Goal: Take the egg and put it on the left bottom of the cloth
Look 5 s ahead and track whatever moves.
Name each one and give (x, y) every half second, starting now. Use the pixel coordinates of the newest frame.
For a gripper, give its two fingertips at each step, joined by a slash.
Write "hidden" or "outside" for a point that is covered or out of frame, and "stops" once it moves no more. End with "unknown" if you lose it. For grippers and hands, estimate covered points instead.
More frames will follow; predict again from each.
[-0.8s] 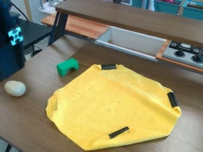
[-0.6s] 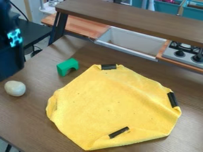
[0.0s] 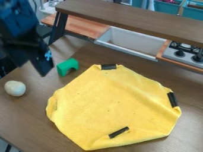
white egg: (15, 88) (15, 88) (15, 88) (15, 88) (15, 88) (15, 88) (15, 88) (15, 89) (36, 84) (61, 82) (73, 95)
black robot gripper: (18, 67)/(43, 76) (24, 76)/(47, 81) (25, 83)/(48, 81) (21, 85)/(45, 80) (11, 79)/(36, 73) (2, 86)/(26, 80) (3, 90)/(27, 85) (5, 94)/(27, 89) (26, 90)/(49, 85) (50, 88)/(73, 84) (62, 101)/(85, 99)

